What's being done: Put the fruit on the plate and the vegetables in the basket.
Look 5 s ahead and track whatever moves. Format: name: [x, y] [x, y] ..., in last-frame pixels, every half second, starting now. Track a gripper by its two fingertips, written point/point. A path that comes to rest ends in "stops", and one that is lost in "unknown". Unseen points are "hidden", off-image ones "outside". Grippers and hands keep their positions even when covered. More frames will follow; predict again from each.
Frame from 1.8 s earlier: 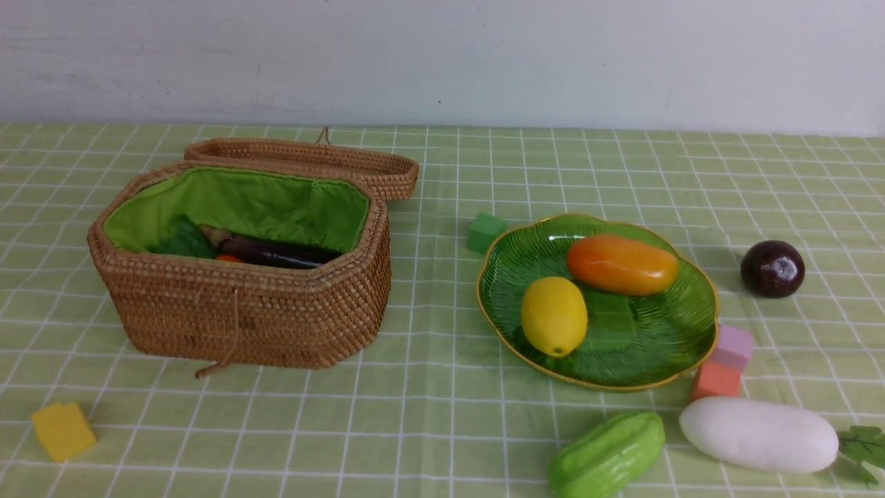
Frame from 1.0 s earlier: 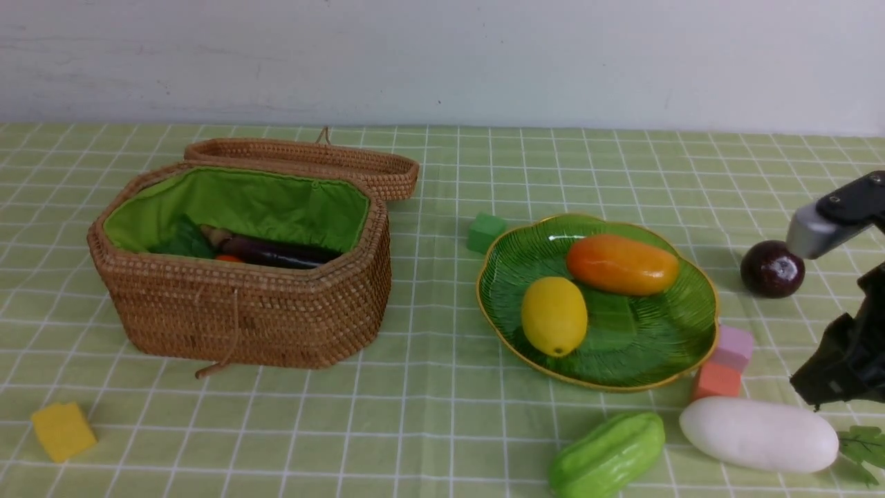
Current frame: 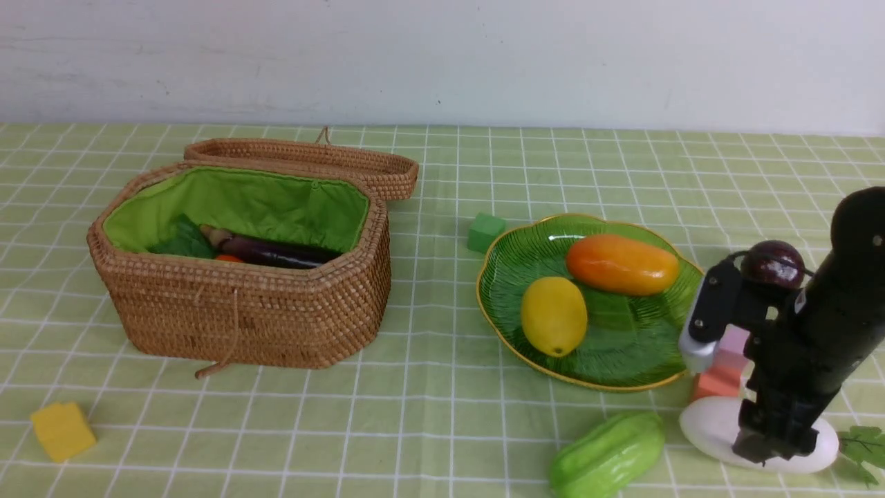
white radish with green leaves: [761, 434] [743, 412] [559, 306] [230, 127] [235, 210] [233, 263] [224, 270] stops
green ridged gourd: [607, 455] [607, 455] [607, 455] [607, 455] [607, 455] [607, 455] [607, 455] [606, 456] [576, 427] [444, 272] [312, 118]
robot's right gripper: [740, 457]/[751, 397] [745, 470]/[752, 418] [532, 288]/[546, 223] [202, 140]/[247, 96] [204, 156]/[251, 114] [303, 156]/[348, 114] [537, 298]/[582, 265] [663, 484]/[631, 419] [614, 485]/[581, 423] [580, 486]/[562, 432] [248, 50]/[296, 18]

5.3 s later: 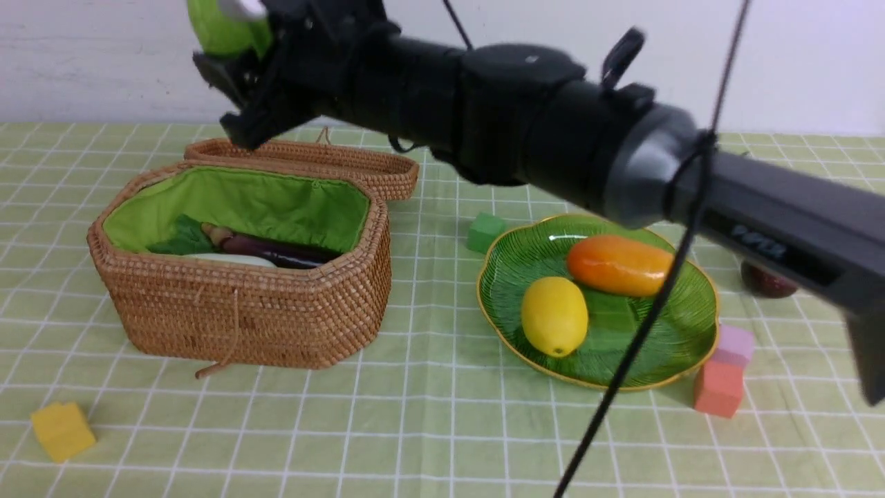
green ridged gourd: [232, 25] [285, 119] [289, 241] stops
dark purple plum: [772, 268] hidden hidden [772, 268] [772, 268] [772, 268] [774, 273] [792, 233] [694, 226] [631, 289] [630, 335]
robot's right gripper: [210, 73]/[255, 35] [254, 143]/[303, 112] [146, 140]/[191, 111] [411, 304]/[411, 303] [749, 148]/[771, 149] [772, 205]/[845, 217] [744, 267]/[806, 277] [746, 263]/[803, 273] [646, 168]/[702, 177] [591, 308]/[645, 298] [593, 301]/[660, 294]

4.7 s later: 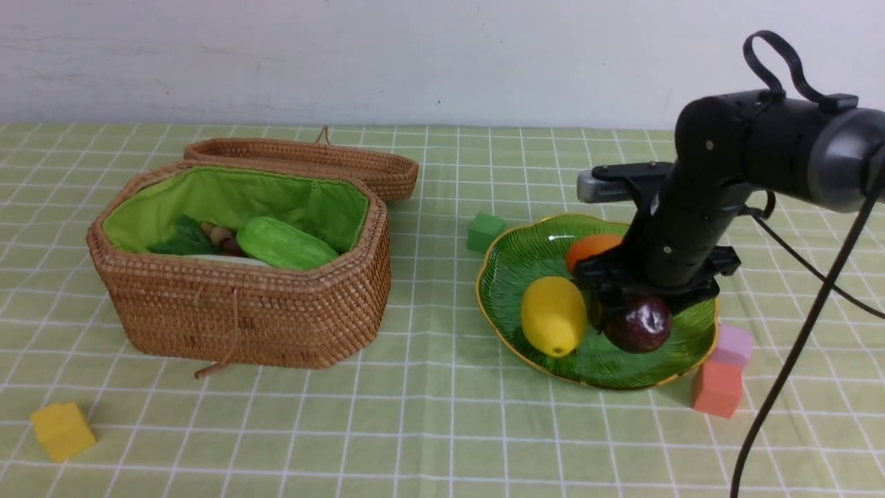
dark purple plum: [637, 321] [625, 344] stops
robot's right gripper: [594, 323]/[649, 316] [618, 270]/[679, 262] [796, 240]/[797, 239] [831, 337]/[831, 337] outside outside outside outside stops

